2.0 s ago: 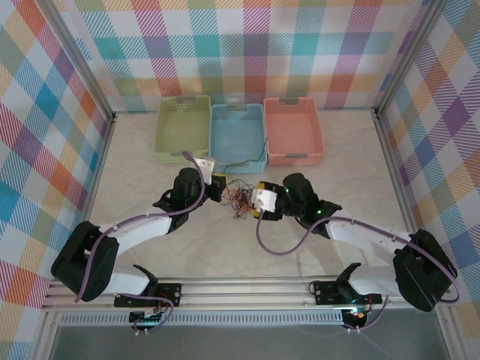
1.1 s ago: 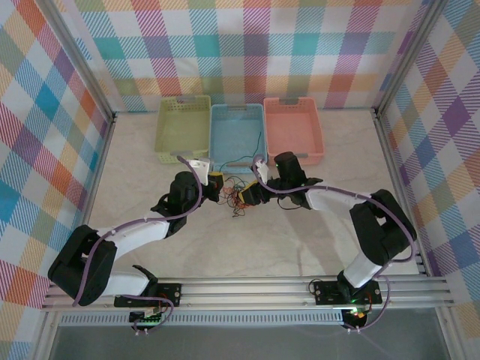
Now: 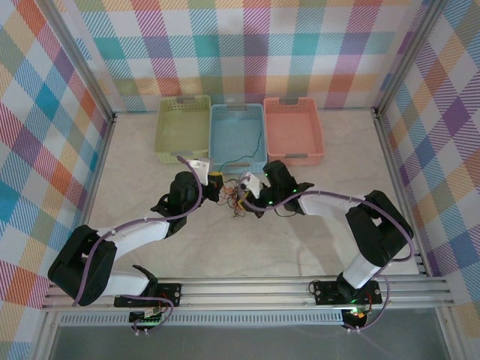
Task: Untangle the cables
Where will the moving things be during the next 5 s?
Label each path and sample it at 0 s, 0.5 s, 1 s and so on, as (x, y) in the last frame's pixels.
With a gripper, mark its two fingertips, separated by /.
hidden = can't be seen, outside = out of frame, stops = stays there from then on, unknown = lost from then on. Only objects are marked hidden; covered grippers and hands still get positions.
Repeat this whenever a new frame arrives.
dark green cable: (239, 163) (236, 163) (235, 163) (235, 164) (232, 163) (230, 163) (229, 162) (231, 163) (216, 176) (225, 157) (239, 129)
robot's left gripper: (221, 174)/(221, 174) (218, 174)/(218, 174) (215, 175)/(215, 175) (216, 176)/(216, 176) (214, 174)/(214, 174) (214, 176)/(214, 176) (214, 179)/(215, 179) (217, 184)/(218, 184) (202, 195)/(202, 195) (178, 192)/(178, 192) (208, 132)/(208, 132)
robot's right gripper: (239, 204)/(239, 204) (255, 197)/(255, 197) (275, 185)/(275, 184) (276, 186)/(277, 184) (256, 198)/(263, 186) (230, 216)/(233, 202) (221, 201)/(227, 187) (221, 190)/(221, 190) (228, 182)/(229, 182) (233, 183)/(234, 182) (234, 184)/(234, 183)

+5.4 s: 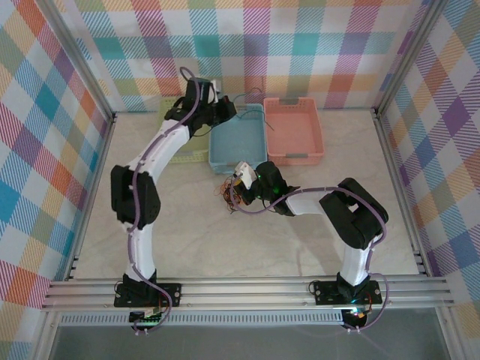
dark green cable: (251, 107) (267, 120) (282, 133) (291, 140) stops
robot's left gripper: (235, 110)/(235, 110) (265, 112)/(265, 112) (269, 127)/(277, 123) (258, 123)/(271, 120) (197, 154)/(211, 149) (197, 188)/(209, 182) (204, 196)/(214, 191) (211, 191)/(218, 187) (215, 191)/(224, 187) (218, 193)/(223, 191) (217, 191)/(217, 191)

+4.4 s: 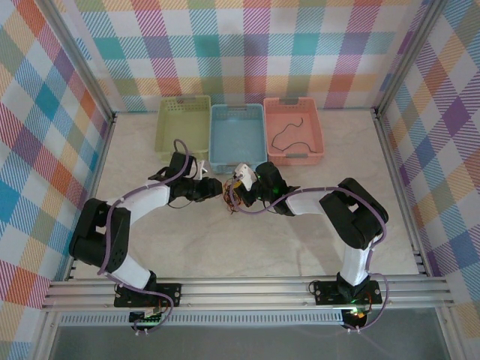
orange cable: (229, 193) (228, 193) (226, 192) (224, 192) (221, 191) (221, 187) (221, 186) (221, 187) (221, 188) (220, 191) (220, 196)
black and orange cable tangle: (233, 195) (232, 196) (230, 197) (228, 198) (227, 199) (223, 196) (221, 197) (221, 201) (222, 205) (222, 208) (220, 210)
robot's left gripper: (217, 193)/(223, 191) (219, 192)/(219, 192) (212, 189)/(212, 189) (212, 188)/(212, 188) (212, 187)/(212, 187) (214, 179)/(214, 179) (220, 178)/(220, 177) (221, 175)/(221, 175) (213, 173)/(213, 172) (214, 179)/(214, 179) (214, 188)/(214, 188)
robot's right gripper: (234, 187)/(234, 187) (234, 187)/(234, 186) (232, 189)/(239, 180) (233, 184)/(237, 179) (230, 189)/(234, 183) (228, 191)/(231, 185) (226, 194)/(229, 187) (223, 197)/(227, 188) (225, 196)/(229, 187) (228, 195)/(233, 185) (228, 192)/(233, 182)

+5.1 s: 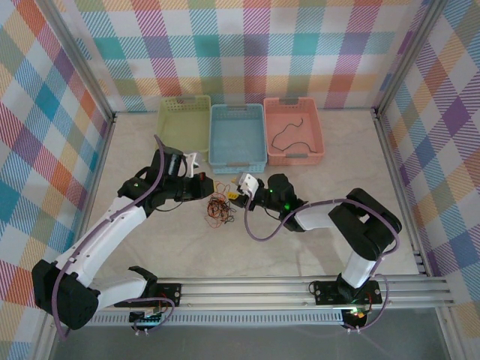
orange cable: (220, 196) (220, 197) (217, 195) (210, 192) (200, 187) (205, 185) (209, 183) (204, 181) (205, 180) stops
black and orange cable tangle: (220, 211) (220, 211) (219, 210) (214, 210) (195, 212) (203, 213) (203, 214) (204, 211) (206, 209) stops
robot's left gripper: (215, 188)/(215, 187) (217, 189)/(217, 189) (208, 188)/(208, 188) (184, 184)/(184, 184) (173, 185)/(173, 185) (176, 186)/(176, 186) (182, 185)/(183, 185) (189, 171)/(189, 171) (188, 166)/(188, 165) (199, 166)/(199, 166) (205, 165)/(205, 165)
robot's right gripper: (227, 193)/(232, 182) (226, 191)/(230, 183) (231, 185)/(231, 185) (238, 178)/(238, 178) (251, 170)/(251, 169) (262, 166)/(263, 165) (262, 165)/(272, 162) (249, 173)/(261, 166) (235, 183)/(243, 172) (219, 203)/(221, 191) (206, 205)/(208, 192)

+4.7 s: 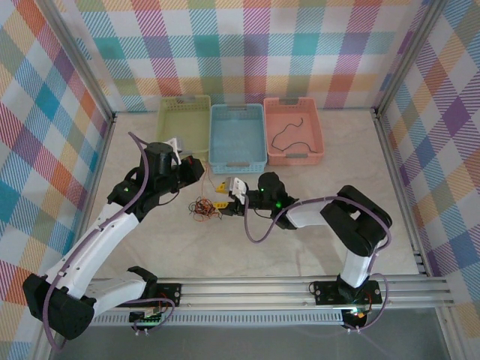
orange cable: (208, 179) (207, 179) (207, 178) (207, 178) (208, 178) (207, 176) (206, 166) (205, 156) (200, 146) (194, 137) (187, 127)
black and orange cable tangle: (204, 209) (204, 205) (203, 201) (203, 201) (203, 203) (204, 204) (207, 206) (211, 207) (213, 210) (214, 213) (215, 216)
robot's left gripper: (202, 165)/(202, 165) (206, 165)/(206, 165) (206, 163)/(206, 163) (205, 163)/(205, 163) (205, 163)/(205, 163) (209, 163)/(209, 163) (215, 147)/(215, 147) (194, 115)/(194, 115) (175, 104)/(175, 104) (154, 96)/(154, 96) (170, 79)/(170, 79)
robot's right gripper: (213, 204)/(216, 192) (200, 199)/(203, 186) (196, 197)/(200, 185) (200, 197)/(204, 186) (202, 192)/(206, 180) (198, 194)/(201, 183) (197, 194)/(199, 187) (199, 195)/(201, 189) (202, 196)/(204, 190) (203, 194)/(206, 187) (208, 189)/(212, 182)

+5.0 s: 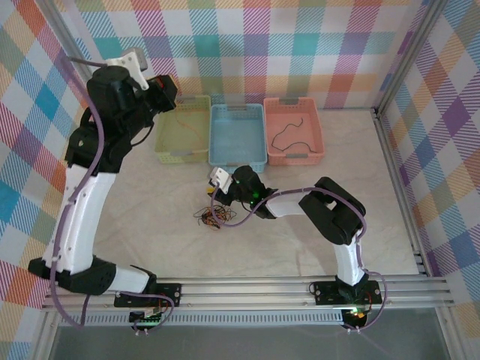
orange cable: (187, 127) (188, 128) (189, 130) (187, 133) (186, 136) stops
robot's left gripper: (170, 80)/(170, 80) (176, 75)/(176, 74) (171, 96)/(172, 95) (179, 138)/(189, 132) (172, 147)/(183, 139) (188, 205)/(197, 199) (193, 216)/(203, 211) (197, 218)/(206, 214) (203, 220)/(211, 216) (208, 220)/(212, 218) (208, 214)/(209, 214)

